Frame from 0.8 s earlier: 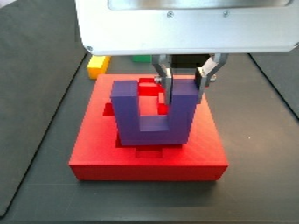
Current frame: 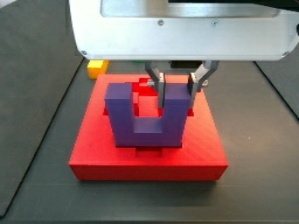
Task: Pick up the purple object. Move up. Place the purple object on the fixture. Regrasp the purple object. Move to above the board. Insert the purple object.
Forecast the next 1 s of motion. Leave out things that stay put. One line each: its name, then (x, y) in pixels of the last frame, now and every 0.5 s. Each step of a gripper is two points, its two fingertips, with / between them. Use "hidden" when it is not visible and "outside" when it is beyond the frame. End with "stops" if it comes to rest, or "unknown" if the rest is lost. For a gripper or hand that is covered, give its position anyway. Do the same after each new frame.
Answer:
purple U-shaped block: (148, 116) (151, 123) (151, 134)
gripper: (189, 102)/(160, 102) (190, 110)/(163, 109) (186, 125)/(161, 125)

